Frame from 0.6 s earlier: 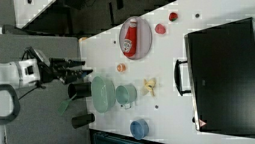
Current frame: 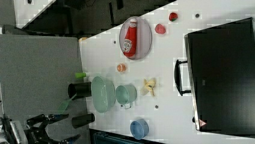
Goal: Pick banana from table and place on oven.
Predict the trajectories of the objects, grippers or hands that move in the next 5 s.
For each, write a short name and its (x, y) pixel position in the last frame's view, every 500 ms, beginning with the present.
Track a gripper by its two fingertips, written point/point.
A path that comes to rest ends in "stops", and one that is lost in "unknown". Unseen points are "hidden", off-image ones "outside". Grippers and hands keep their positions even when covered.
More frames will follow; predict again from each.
peeled plush banana: (149, 87) (149, 87) (149, 87) (149, 87) (149, 87) (148, 84) (143, 81) (126, 77) (111, 76) (100, 78) (131, 82)
black robot gripper: (69, 115)/(80, 136) (91, 102)/(102, 120) (113, 89)/(123, 104) (133, 79)/(143, 90) (142, 84)/(151, 95) (143, 83)/(150, 91) (140, 81)/(144, 86) (122, 78)/(128, 83) (107, 77)/(114, 83) (96, 78)/(104, 85) (126, 82)/(134, 90)

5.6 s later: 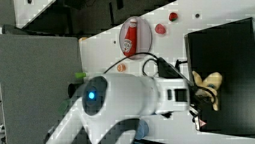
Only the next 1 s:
peeled plush banana: (207, 88) (216, 88) (222, 88)
black robot gripper: (202, 89)/(210, 98) (199, 88)/(208, 96) (198, 88)/(206, 94)

